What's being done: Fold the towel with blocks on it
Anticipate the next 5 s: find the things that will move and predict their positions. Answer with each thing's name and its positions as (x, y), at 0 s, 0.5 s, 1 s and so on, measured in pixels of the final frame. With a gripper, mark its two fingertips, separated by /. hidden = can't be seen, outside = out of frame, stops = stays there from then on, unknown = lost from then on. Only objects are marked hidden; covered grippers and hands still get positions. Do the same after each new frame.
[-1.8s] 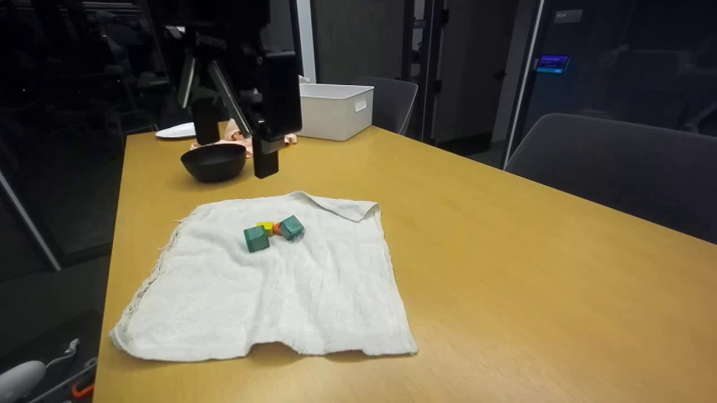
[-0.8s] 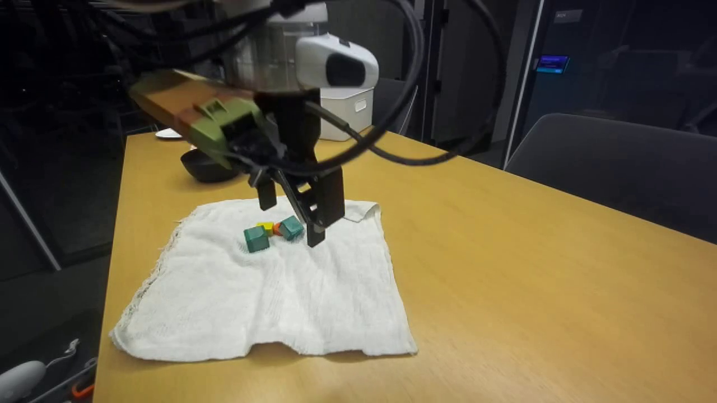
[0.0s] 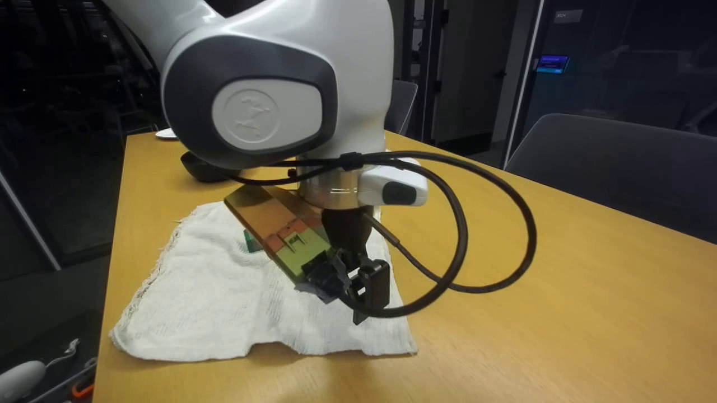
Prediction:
white towel: (270, 280) (270, 280) (271, 280) (272, 281) (270, 280) (262, 277) (249, 268) (238, 260) (227, 253) stops
gripper: (358, 320)/(319, 280) (378, 342)/(342, 295) (382, 336)/(362, 308) (412, 348)/(368, 316) (399, 340)/(372, 321) (357, 319)/(353, 313) (369, 262)/(365, 258) (292, 171)/(288, 168) (219, 168)/(213, 165) (225, 189)/(193, 171) (239, 184)/(192, 162)

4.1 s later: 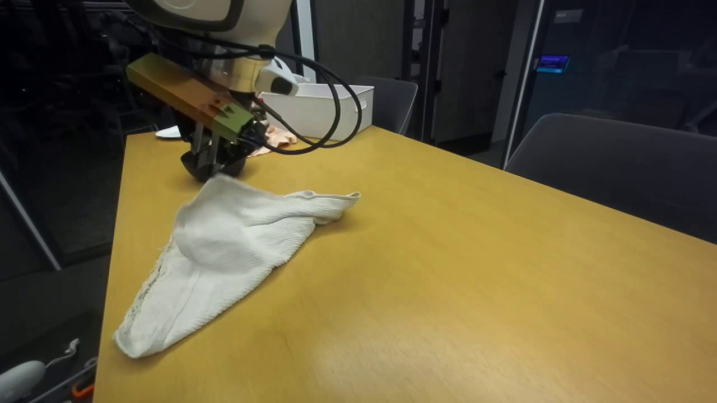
gripper: (212, 175)/(200, 168) (236, 191)/(197, 170) (237, 183)/(190, 162) (216, 172)/(168, 155) (197, 165)/(149, 163) (213, 192)/(169, 201) (227, 203)/(186, 215) (227, 208)/(190, 219) (220, 211)/(207, 215) (219, 212)/(214, 214) (246, 199)/(241, 201)

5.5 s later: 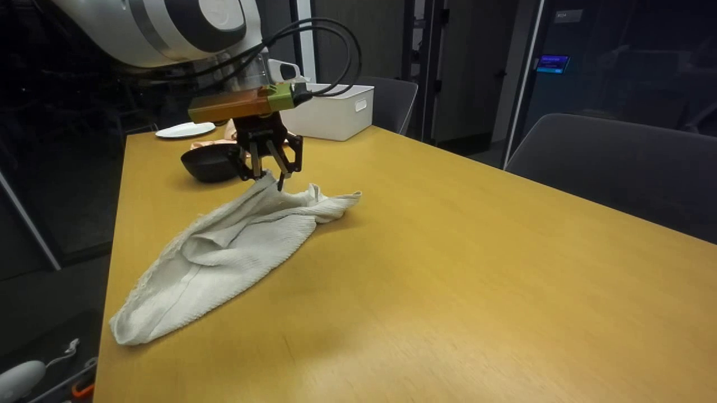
white towel: (223, 250) (226, 262) (226, 264) (226, 264) (226, 264) (226, 264) (226, 264) (226, 264) (226, 264) (237, 264) (257, 249)
gripper: (282, 191)/(276, 192) (284, 223)/(269, 225) (281, 216)/(237, 213) (191, 232)/(142, 204) (181, 248)/(142, 216) (184, 247)/(148, 216) (232, 252)/(201, 229) (204, 288)/(181, 259) (214, 304)/(192, 273) (219, 313)/(206, 293) (254, 291)/(251, 289)

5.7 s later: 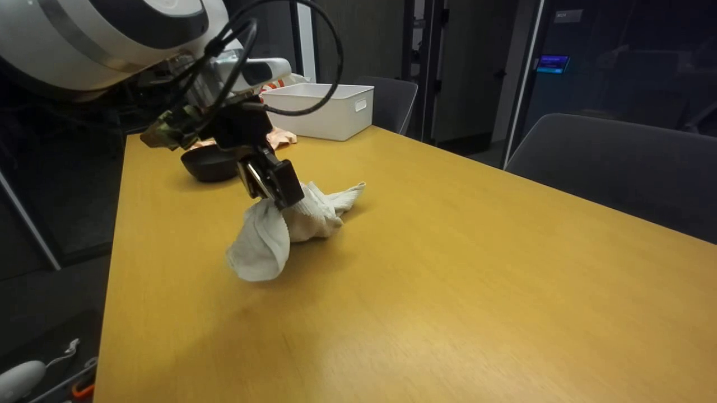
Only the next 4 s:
white towel: (287, 224) (296, 216) (305, 207) (318, 203) (334, 209) (325, 206) stops
gripper: (287, 219)/(287, 219) (273, 181)/(273, 181) (298, 162)/(298, 162) (319, 188)/(318, 188) (342, 196)/(329, 201) (331, 174)/(302, 182) (306, 192)/(273, 192) (299, 176)/(264, 175) (297, 172)/(261, 173)

